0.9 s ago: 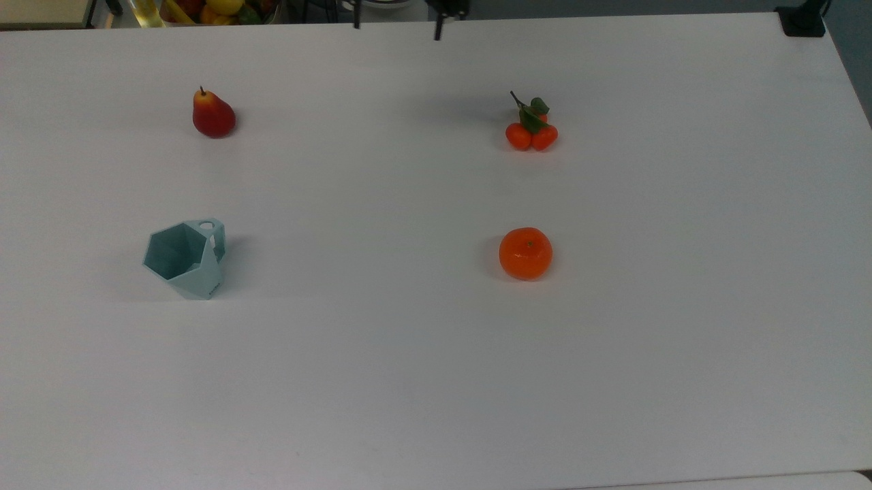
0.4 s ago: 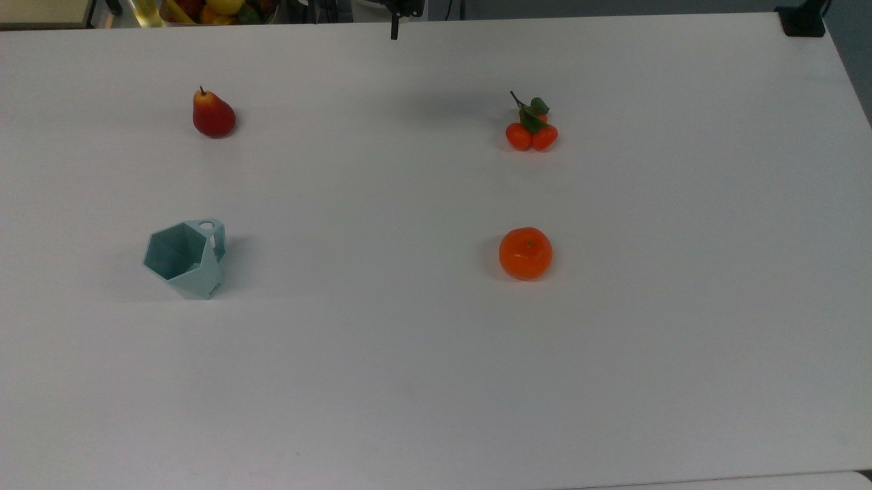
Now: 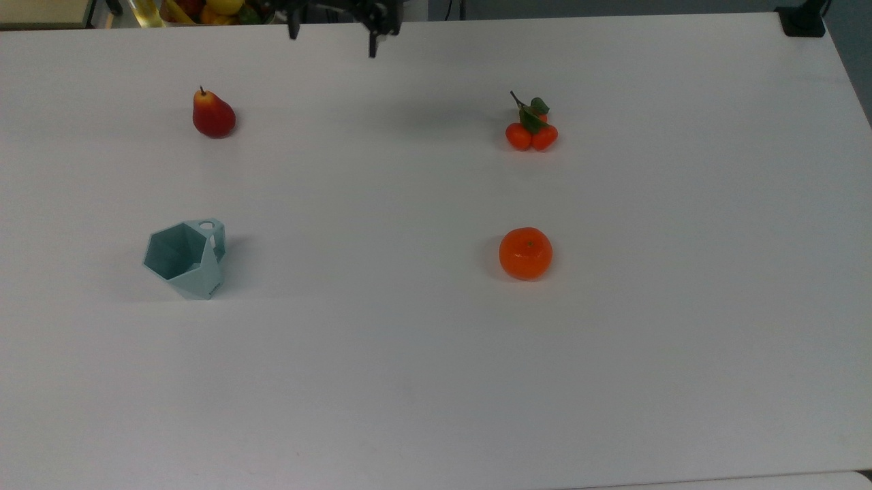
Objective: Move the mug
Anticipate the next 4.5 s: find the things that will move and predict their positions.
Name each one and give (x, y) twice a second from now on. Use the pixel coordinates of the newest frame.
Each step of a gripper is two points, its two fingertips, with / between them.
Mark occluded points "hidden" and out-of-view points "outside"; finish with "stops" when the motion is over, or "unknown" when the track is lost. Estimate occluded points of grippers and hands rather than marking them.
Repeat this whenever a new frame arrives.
light teal hexagonal mug: (185, 259) (185, 259) (185, 259) (185, 259) (182, 265) (209, 256) (321, 200) (381, 180) stops
gripper: (295, 37)/(367, 52) (238, 120)/(302, 140) (208, 200)/(262, 224) (203, 234)/(243, 254) (210, 246)/(223, 252) (226, 238)/(239, 244) (344, 172)/(358, 176) (391, 157)/(405, 161) (384, 152)/(408, 158) (369, 134)/(417, 147)

